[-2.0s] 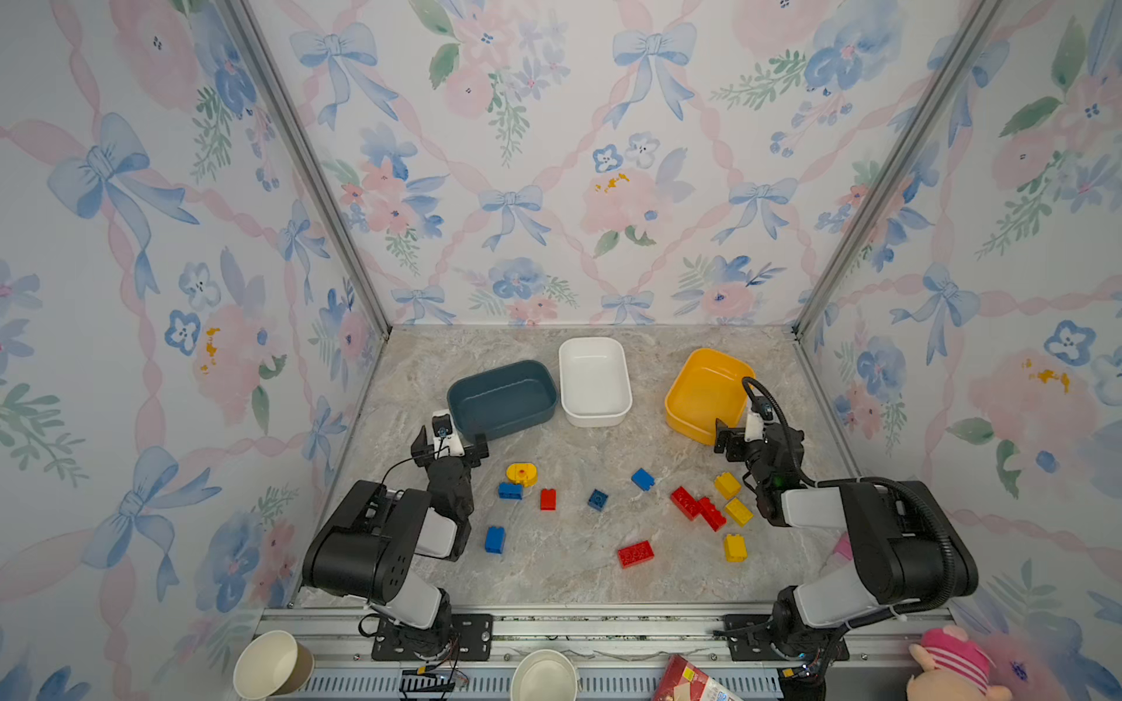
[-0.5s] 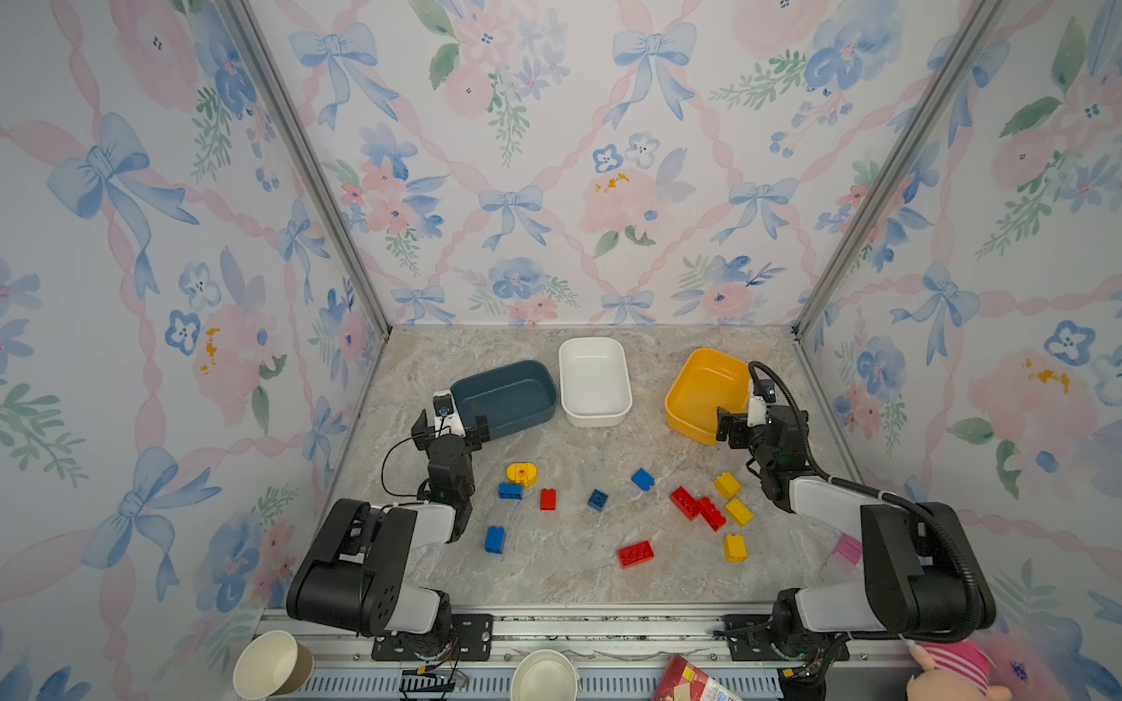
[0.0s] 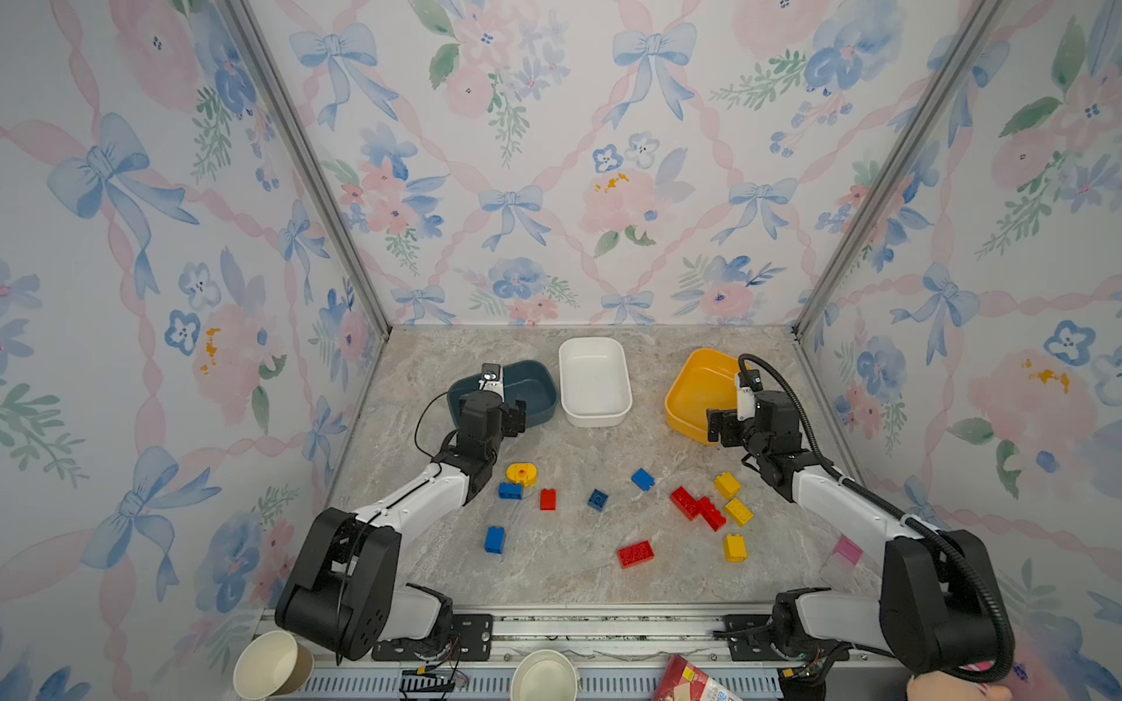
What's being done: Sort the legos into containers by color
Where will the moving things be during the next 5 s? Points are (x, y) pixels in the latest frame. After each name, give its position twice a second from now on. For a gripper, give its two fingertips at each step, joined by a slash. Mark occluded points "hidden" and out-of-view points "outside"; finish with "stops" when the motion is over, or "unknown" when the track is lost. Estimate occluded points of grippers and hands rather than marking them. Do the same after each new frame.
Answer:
robot's left gripper: (483, 394)/(520, 397) (532, 418)/(555, 422) (537, 401)/(559, 403) (527, 375)/(554, 375) (461, 351)/(494, 345) (449, 359)/(481, 356) (457, 371)/(486, 369) (466, 399)/(488, 396) (479, 400)/(491, 399) (490, 411)/(494, 411) (491, 408)/(493, 408)
robot's right gripper: (707, 412)/(750, 408) (708, 413)/(751, 410) (713, 410)/(757, 408) (711, 415)/(756, 413) (705, 413)/(750, 410) (702, 419)/(746, 416) (699, 418)/(743, 415) (700, 418)/(744, 414) (699, 417)/(743, 414) (695, 418)/(739, 415) (680, 420)/(723, 415)

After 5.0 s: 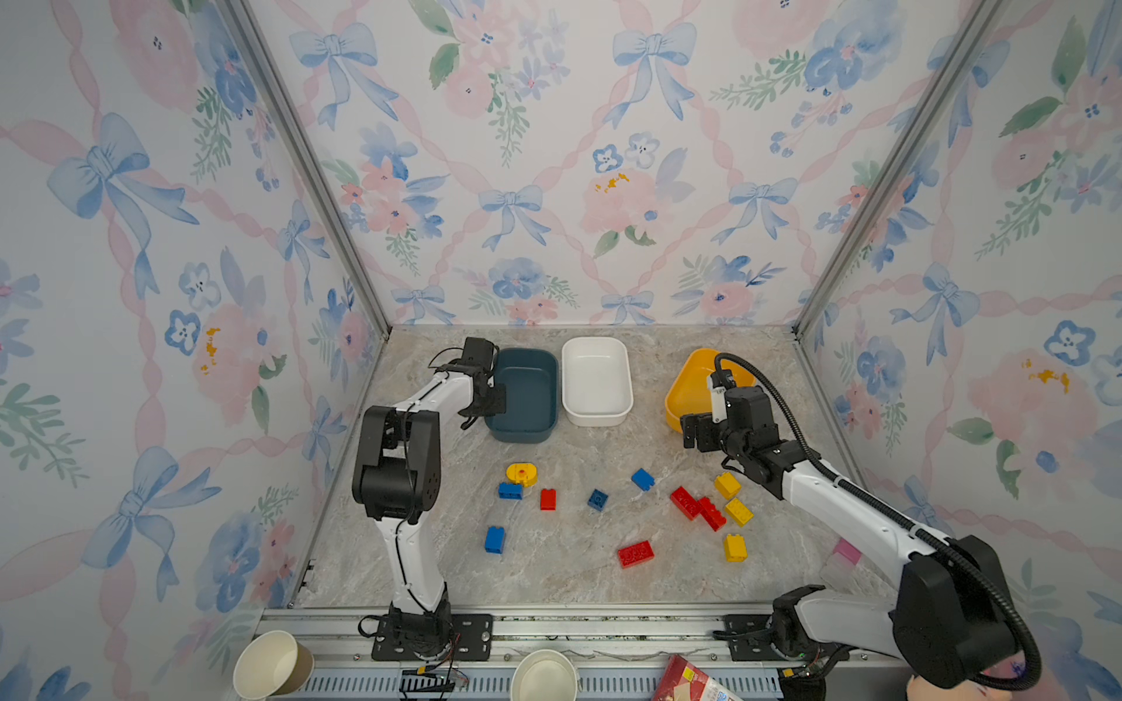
robot's left gripper: (491, 408)/(493, 408) (495, 411)/(501, 410) (483, 403)/(513, 400) (482, 388)/(518, 382) (477, 393)/(515, 385) (477, 392)/(515, 384) (477, 393)/(514, 384) (477, 390)/(514, 382) stops
robot's right gripper: (680, 420)/(723, 415) (649, 393)/(689, 389) (625, 385)/(654, 385) (624, 389)/(638, 389) (629, 392)/(632, 392) (631, 401)/(633, 401) (626, 407)/(635, 408) (660, 380)/(683, 386) (725, 406)/(751, 416) (730, 422)/(742, 427) (732, 418)/(734, 419)

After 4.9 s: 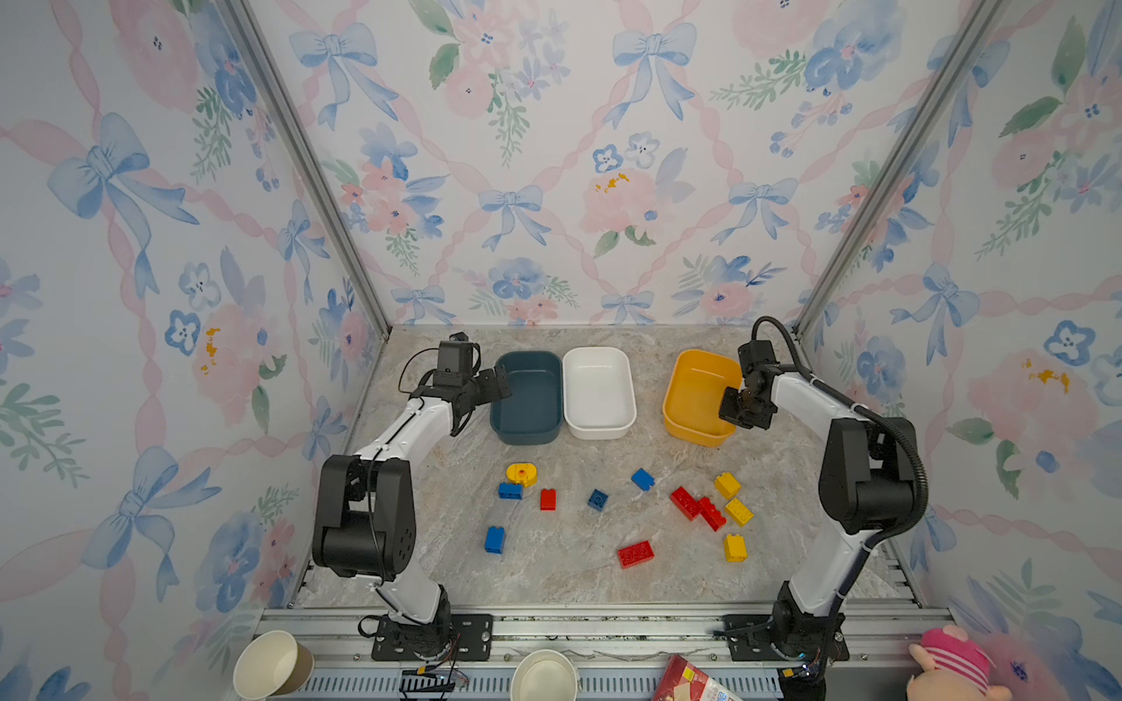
yellow container: (703, 396) (687, 392) (672, 391) stops
square yellow lego brick: (726, 484) (726, 484) (726, 484) (726, 484) (726, 484) (726, 484) (726, 486) (727, 490) (725, 484) (707, 435) (683, 410)
robot's left gripper: (469, 390)/(507, 379) (470, 391)/(507, 381) (467, 393)/(504, 382) (465, 393)/(503, 382) (464, 387)/(502, 376) (475, 406)/(514, 396) (480, 422)/(517, 413) (479, 429)/(516, 420) (477, 441)/(514, 430) (479, 445)/(515, 434) (486, 453)/(523, 443)
robot's right gripper: (732, 420)/(735, 421) (719, 409)/(722, 409) (702, 404)/(704, 404) (696, 406)/(705, 405) (699, 397)/(728, 400) (712, 444)/(745, 450) (710, 474)/(743, 476) (713, 483)/(733, 482) (716, 481)/(730, 481) (699, 417)/(713, 418) (675, 399)/(689, 400)

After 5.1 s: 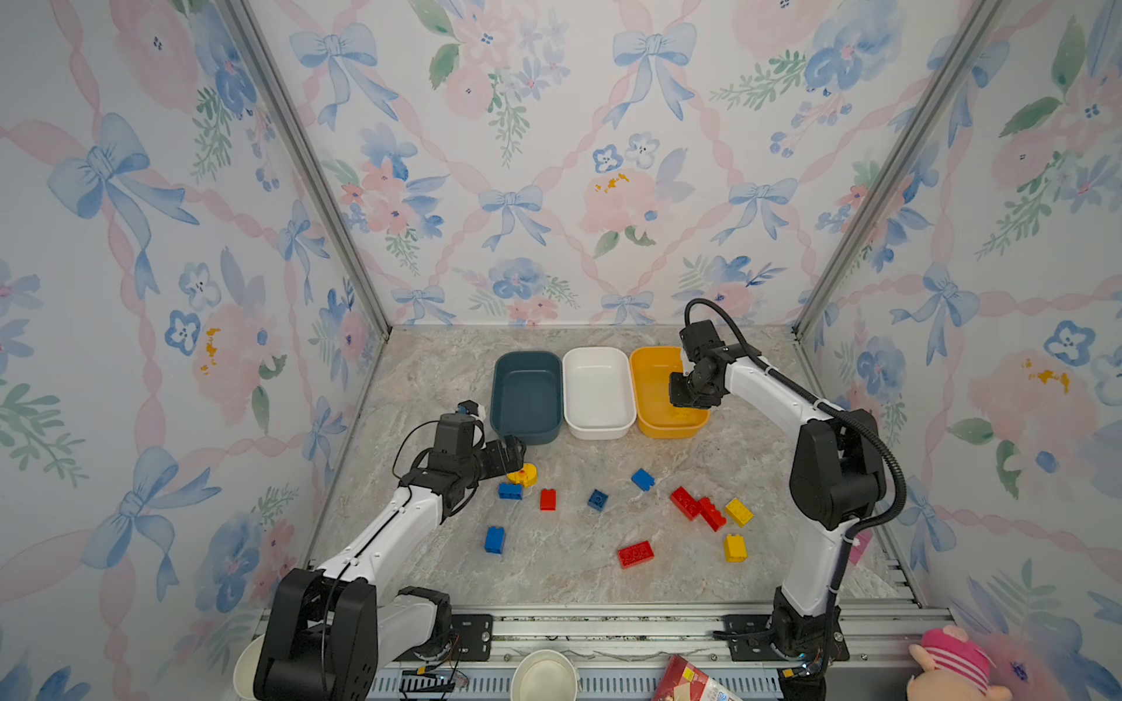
long red lego brick: (684, 501) (684, 501) (684, 501) (684, 501) (684, 502) (683, 505) (678, 499) (661, 461) (629, 420) (618, 418) (607, 415)
robot's right gripper: (673, 400)/(686, 401) (666, 402)/(689, 403) (677, 412)/(705, 412) (675, 478)/(702, 473) (666, 501)/(691, 492) (668, 507)/(685, 498) (670, 503)/(681, 497) (650, 453)/(662, 448) (613, 407)/(625, 404) (590, 399)/(601, 397) (590, 406)/(606, 402)

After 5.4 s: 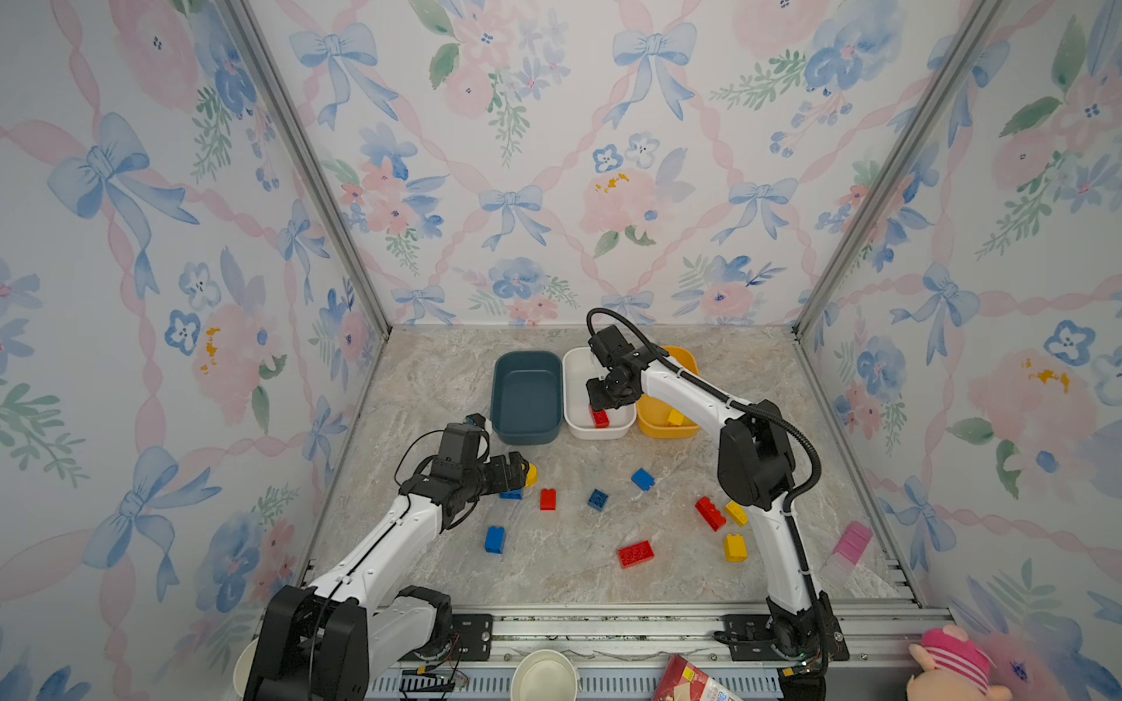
robot's left gripper: (490, 475)/(528, 467) (499, 481)/(536, 477) (498, 493)/(531, 491) (500, 488)/(530, 487) (503, 489)/(529, 488) (508, 489)/(528, 488) (511, 466)/(531, 465) (514, 425)/(533, 423) (516, 401)/(534, 399) (514, 396)/(545, 394) (514, 395)/(548, 392)
robot's right gripper: (591, 403)/(610, 399) (607, 404)/(633, 399) (623, 421)/(654, 417) (627, 418)/(658, 416) (630, 419)/(662, 416) (636, 415)/(667, 414) (638, 421)/(673, 420) (646, 430)/(687, 431) (654, 427)/(695, 429) (666, 423)/(707, 428) (674, 439)/(716, 450)

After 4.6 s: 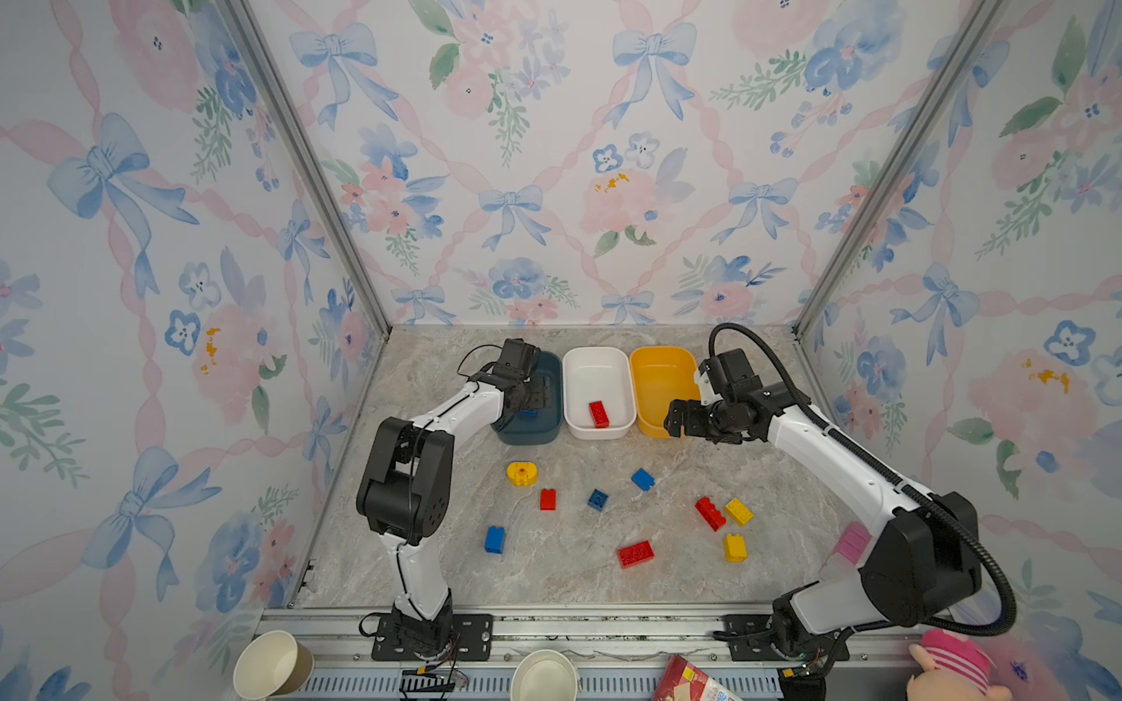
oblong yellow lego brick: (738, 512) (738, 512) (738, 512) (738, 512) (738, 512) (737, 512) (736, 510) (732, 476) (707, 425) (673, 400) (661, 394)
robot's left gripper: (514, 396)/(546, 394) (516, 395)/(550, 392) (520, 410)/(559, 405) (524, 409)/(562, 405) (522, 413)/(561, 408) (523, 416)/(562, 410) (520, 418)/(559, 412) (518, 421)/(557, 416) (514, 426)/(554, 419) (508, 436)/(547, 428) (503, 439)/(542, 429)
robot's right gripper: (666, 424)/(707, 430) (680, 447)/(723, 460) (711, 481)/(752, 510) (724, 490)/(761, 523) (725, 495)/(754, 523) (726, 501)/(747, 521) (728, 502)/(746, 519) (727, 466)/(745, 482) (699, 414)/(718, 426) (661, 388)/(678, 398) (648, 387)/(667, 398)

